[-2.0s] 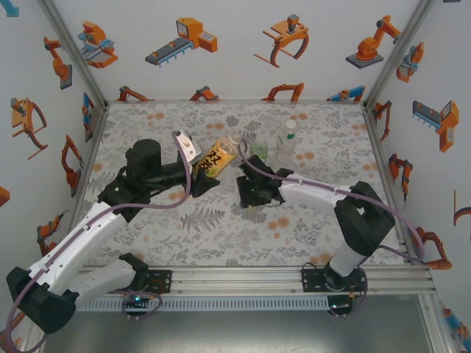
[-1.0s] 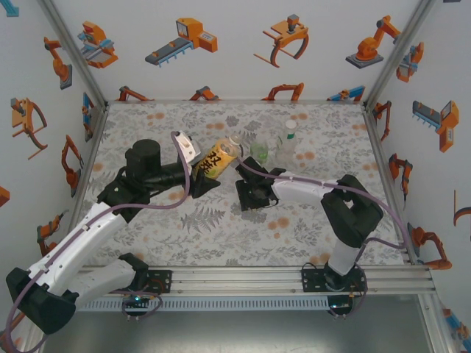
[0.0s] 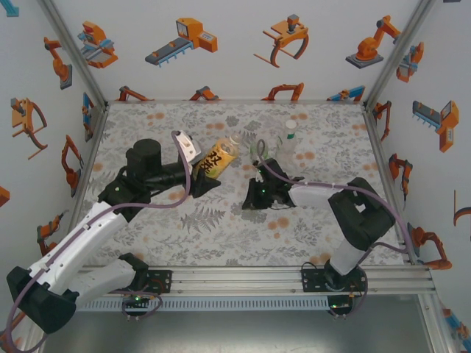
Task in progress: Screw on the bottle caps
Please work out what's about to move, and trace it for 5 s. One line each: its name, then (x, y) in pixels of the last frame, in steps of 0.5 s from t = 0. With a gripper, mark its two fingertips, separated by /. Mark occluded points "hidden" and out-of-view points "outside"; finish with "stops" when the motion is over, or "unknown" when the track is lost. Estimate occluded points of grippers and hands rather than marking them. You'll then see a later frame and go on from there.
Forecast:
yellow-labelled bottle: (219, 158) (220, 157) (220, 157) (220, 157) (221, 157) (222, 158) (226, 163) (234, 184) (235, 194) (235, 199) (236, 202)
pale yellow bottle cap: (251, 208) (251, 208) (251, 208) (251, 208) (250, 209) (250, 209) hidden (274, 180) (274, 198) (268, 202) (265, 201)
robot's left gripper: (214, 161)/(221, 174) (216, 160)/(223, 174) (216, 160)/(223, 174) (216, 160)/(223, 174) (216, 161)/(223, 174) (217, 161)/(224, 175) (221, 165)/(227, 178) (228, 182)/(231, 198) (229, 190)/(229, 207) (230, 194)/(228, 212) (230, 198)/(228, 215)
robot's right gripper: (245, 197)/(248, 197) (250, 195)/(258, 197) (247, 196)/(256, 196) (243, 199)/(253, 197) (242, 200)/(251, 198) (248, 198)/(256, 195) (262, 180)/(271, 179) (270, 173)/(278, 168) (272, 199)/(275, 188) (265, 205)/(267, 193) (263, 204)/(264, 191)

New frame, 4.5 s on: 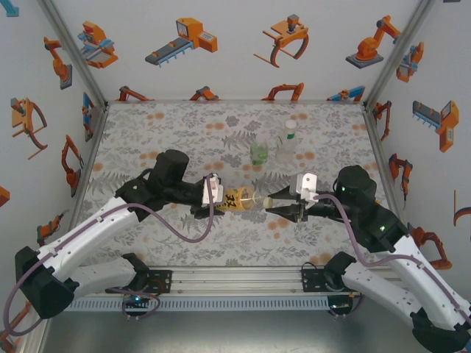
robot's left gripper: (230, 195)/(228, 212) (230, 198)/(228, 215) (231, 199)/(228, 216) (230, 200)/(228, 217) (229, 201)/(227, 218) (229, 201)/(227, 218) (227, 199)/(226, 216) (228, 199)/(226, 216) (229, 198)/(228, 216) (229, 198)/(228, 215) (216, 176)/(221, 192)
robot's right gripper: (265, 205)/(267, 193) (262, 204)/(263, 191) (261, 204)/(262, 192) (260, 206)/(260, 193) (258, 207)/(259, 194) (257, 207)/(258, 195) (257, 196)/(260, 186) (263, 179)/(268, 178) (269, 181)/(274, 178) (264, 197)/(268, 187) (257, 194)/(263, 187)

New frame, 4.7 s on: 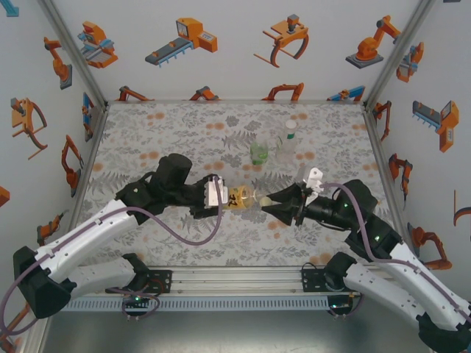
yellow-labelled bottle: (237, 198) (230, 186) (224, 175) (219, 166) (219, 166) (219, 166) (219, 167) (219, 167) (220, 169) (226, 185) (230, 199)
pale yellow bottle cap: (266, 202) hidden hidden hidden (270, 223) (270, 222) hidden hidden hidden hidden (269, 199)
robot's left gripper: (226, 193)/(227, 210) (209, 166)/(216, 182) (209, 164)/(216, 180) (209, 165)/(216, 181) (210, 165)/(216, 181) (210, 165)/(216, 181) (210, 165)/(216, 181) (210, 165)/(216, 181) (211, 166)/(217, 182) (218, 174)/(221, 191) (226, 193)/(225, 211)
robot's right gripper: (264, 199)/(268, 189) (257, 196)/(264, 191) (265, 207)/(273, 205) (263, 210)/(273, 209) (264, 214)/(275, 211) (261, 212)/(271, 209) (261, 212)/(270, 210) (262, 212)/(270, 210) (262, 204)/(270, 203) (262, 189)/(269, 184) (265, 200)/(268, 189)

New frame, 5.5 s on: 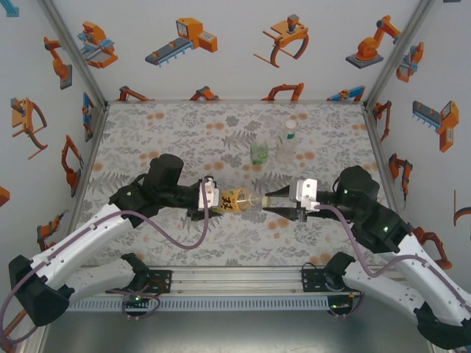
pale yellow bottle cap: (266, 201) (261, 201) (258, 200) (257, 201) (256, 201) (255, 198) (253, 195) (252, 194) (251, 193) (256, 194) (257, 202)
robot's right gripper: (263, 206)/(264, 193) (258, 204)/(258, 192) (255, 204)/(256, 191) (254, 205)/(254, 193) (253, 205)/(253, 193) (252, 196)/(255, 185) (253, 183)/(258, 177) (257, 177)/(261, 178) (258, 175)/(263, 179) (262, 167)/(272, 169) (265, 188)/(272, 171)

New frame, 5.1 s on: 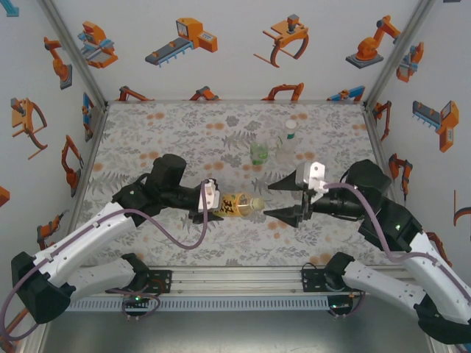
yellow-labelled bottle: (235, 204) (235, 206) (235, 207) (234, 206) (232, 199) (228, 193) (231, 195) (233, 200) stops
pale yellow bottle cap: (258, 204) (258, 206) (258, 206) (257, 205) (254, 197) (249, 188) (252, 191) (254, 196) stops
robot's left gripper: (229, 200)/(227, 218) (229, 202)/(227, 219) (229, 202)/(227, 219) (229, 202)/(226, 219) (225, 195)/(224, 213) (220, 190)/(221, 207) (225, 192)/(225, 209) (228, 198)/(227, 216) stops
robot's right gripper: (264, 204)/(267, 183) (258, 214)/(258, 195) (258, 212)/(257, 195) (256, 209)/(256, 197) (253, 190)/(257, 181) (253, 170)/(258, 172) (256, 168)/(264, 167) (258, 189)/(263, 173) (256, 211)/(255, 190) (254, 208)/(254, 193) (252, 202)/(253, 190)

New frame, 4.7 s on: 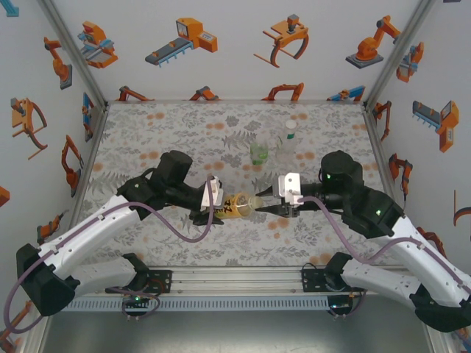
yellow-labelled bottle: (235, 206) (233, 201) (233, 198) (232, 195) (233, 198) (235, 203) (236, 204) (236, 205) (235, 204) (233, 199) (233, 196)
pale yellow bottle cap: (256, 202) (254, 196) (253, 194) (253, 191) (254, 194) (255, 199) (256, 201) (257, 202) (256, 200) (254, 195) (253, 193)
robot's left gripper: (231, 204)/(227, 221) (227, 198)/(226, 215) (224, 190)/(225, 207) (224, 191)/(225, 207) (228, 197)/(227, 214) (228, 200)/(226, 217) (229, 202)/(227, 219) (230, 203)/(227, 220) (229, 201)/(227, 218) (225, 196)/(225, 212) (224, 194)/(224, 210)
robot's right gripper: (254, 207)/(254, 194) (251, 194)/(254, 183) (257, 170)/(262, 170) (257, 170)/(263, 171) (262, 175)/(270, 162) (261, 208)/(263, 187) (255, 213)/(253, 194) (253, 209)/(252, 196) (252, 202)/(253, 190) (254, 179)/(260, 176) (258, 174)/(263, 177)

